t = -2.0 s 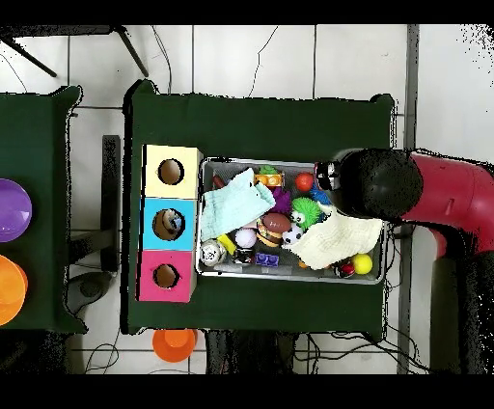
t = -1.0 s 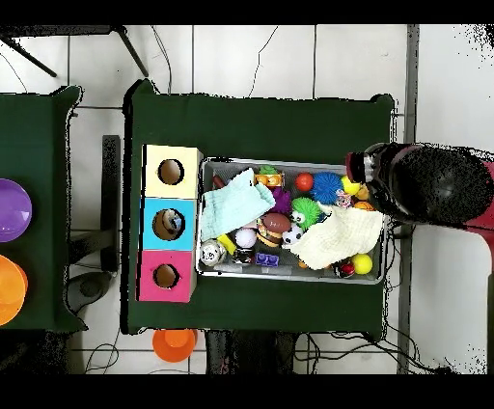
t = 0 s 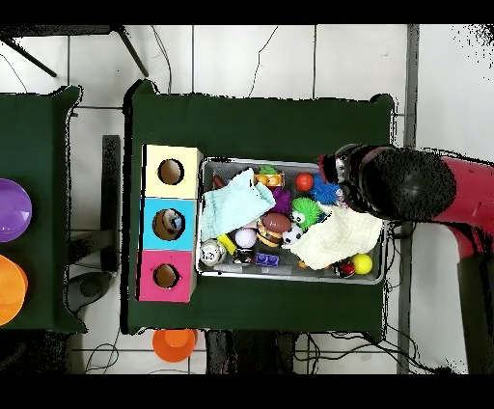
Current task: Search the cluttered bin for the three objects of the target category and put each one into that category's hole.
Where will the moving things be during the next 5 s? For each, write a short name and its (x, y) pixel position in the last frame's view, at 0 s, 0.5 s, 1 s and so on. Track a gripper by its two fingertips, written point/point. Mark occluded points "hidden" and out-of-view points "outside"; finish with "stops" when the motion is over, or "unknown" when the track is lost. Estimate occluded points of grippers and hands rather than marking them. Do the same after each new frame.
gripper: (331, 159)/(350, 154) (327, 161)/(344, 156) (311, 172)/(327, 167) (286, 183)/(302, 177) (273, 183)/(288, 177) (264, 179)/(279, 172) (260, 186)/(274, 178) (257, 196)/(271, 188) (255, 206)/(268, 199) (258, 208)/(264, 204) (261, 206)/(261, 206)

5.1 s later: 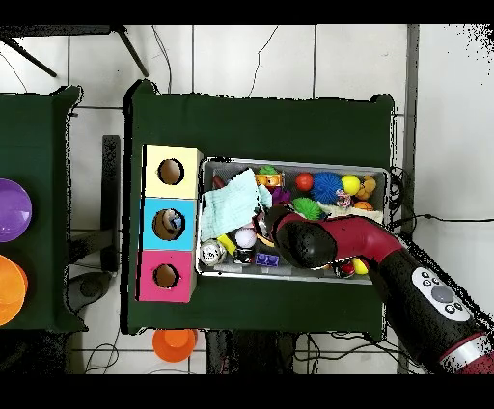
light blue cloth: (235, 204) (237, 204) (257, 207) (268, 212) (277, 216) (281, 219) (282, 219) (282, 221) (287, 225) (283, 226) (283, 226)
gripper: (261, 206)/(261, 206) (265, 206)/(265, 206) (290, 211)/(290, 211) (302, 222)/(302, 222) (311, 230)/(311, 230) (321, 235)/(321, 235) (322, 237)/(322, 237) (324, 238)/(324, 238) (330, 249)/(330, 249) (319, 254)/(332, 246) (322, 253)/(335, 245)

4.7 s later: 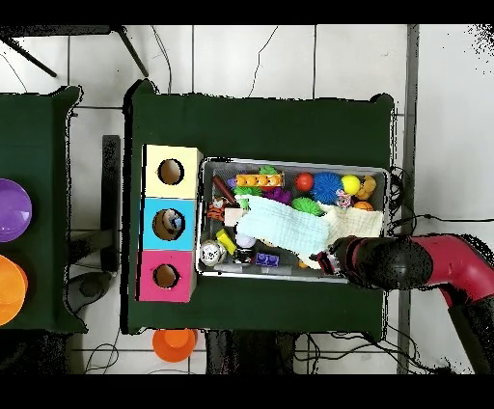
gripper: (319, 253)/(331, 246) (331, 248)/(344, 241) (349, 224)/(363, 217) (351, 210)/(365, 203) (342, 210)/(354, 202) (336, 212)/(348, 205) (337, 221)/(348, 213) (339, 228)/(351, 220) (339, 223)/(345, 220) (343, 213)/(343, 213) (344, 212)/(344, 212)

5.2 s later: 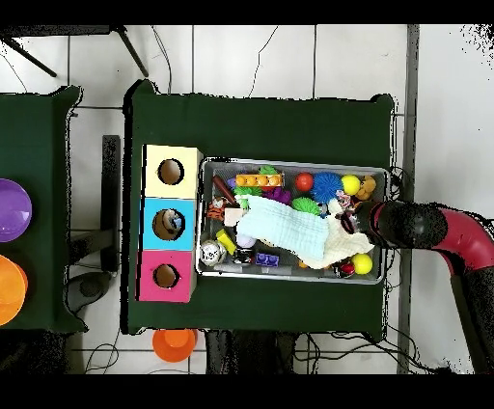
cream cloth: (336, 238) (336, 238) (336, 238) (334, 238) (334, 238) (334, 238) (336, 237) (339, 232) (330, 219) (319, 214) (305, 215)
gripper: (342, 213)/(346, 211) (338, 216)/(350, 209) (337, 216)/(348, 209) (333, 218)/(345, 211) (339, 215)/(339, 215) (339, 215)/(339, 215) (345, 216)/(345, 216) (359, 215)/(359, 215) (350, 209)/(350, 209) (341, 208)/(341, 208) (318, 209)/(318, 209)

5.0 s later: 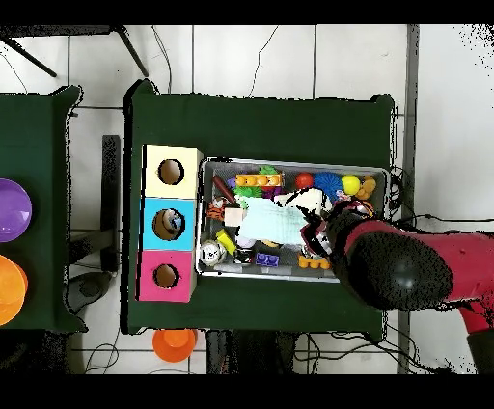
cream cloth: (305, 215) (287, 216) (280, 219) (283, 224) stops
gripper: (318, 209)/(318, 209) (288, 208)/(288, 208) (276, 212)/(276, 212) (278, 230)/(284, 224) (277, 237)/(289, 226) (280, 236)/(292, 225) (309, 225)/(323, 216) (334, 216)/(349, 207) (345, 204)/(360, 196) (353, 193)/(367, 186) (362, 186)/(377, 178)

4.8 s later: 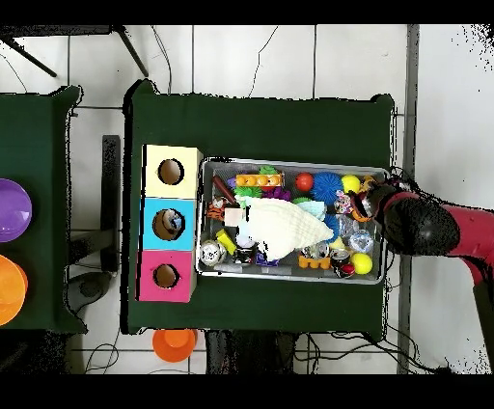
gripper: (359, 189)/(374, 181) (362, 187)/(376, 179) (354, 194)/(368, 186) (354, 202)/(367, 194) (358, 207)/(371, 199) (357, 214)/(370, 206) (360, 223)/(372, 215) (358, 225)/(371, 217) (357, 229)/(370, 221) (359, 234)/(371, 226) (361, 234)/(373, 225)

